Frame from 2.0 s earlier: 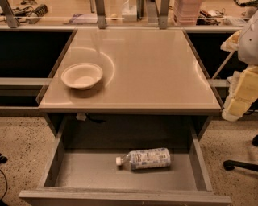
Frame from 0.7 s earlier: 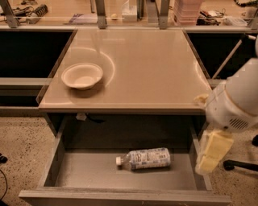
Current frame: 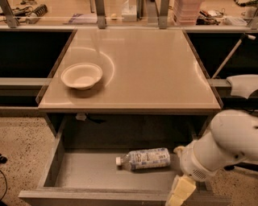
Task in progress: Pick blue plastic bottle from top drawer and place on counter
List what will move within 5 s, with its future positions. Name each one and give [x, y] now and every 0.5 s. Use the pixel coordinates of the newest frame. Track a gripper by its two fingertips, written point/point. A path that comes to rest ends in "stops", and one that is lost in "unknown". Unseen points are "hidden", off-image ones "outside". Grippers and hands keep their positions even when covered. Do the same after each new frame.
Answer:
robot gripper with yellow fingers: [170, 204]/[175, 150] [165, 196]/[172, 141] [161, 185]/[169, 131] [158, 177]/[168, 124] [153, 183]/[167, 129] [148, 188]/[166, 136] [147, 188]/[166, 136] [141, 177]/[165, 127] [134, 169]/[165, 121] [130, 170]/[160, 125] [130, 173]/[158, 130]

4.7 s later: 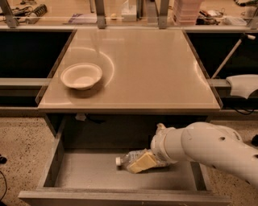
clear plastic bottle with blue label: [146, 159] [146, 159] [146, 159] [145, 159] [141, 160] [140, 159] [138, 151] [144, 130] [159, 108] [168, 95] [176, 82]
robot gripper with yellow fingers: [129, 170]/[158, 126] [131, 174]/[158, 132] [133, 179]/[158, 138] [133, 176]/[155, 140] [133, 168]/[147, 146] [135, 168]/[145, 150] [133, 161]/[144, 140] [140, 142]/[153, 117] [154, 121]/[169, 97] [162, 107]/[178, 84] [170, 93]/[187, 72]

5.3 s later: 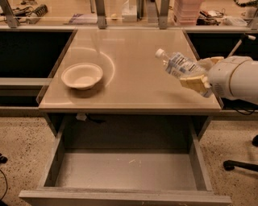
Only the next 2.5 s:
clear plastic bottle with blue label: [186, 72] [184, 75] [172, 76] [167, 75] stops
robot gripper with yellow fingers: [180, 80]/[197, 63] [178, 80]/[193, 66] [167, 81]/[181, 67] [162, 80]/[176, 66] stops

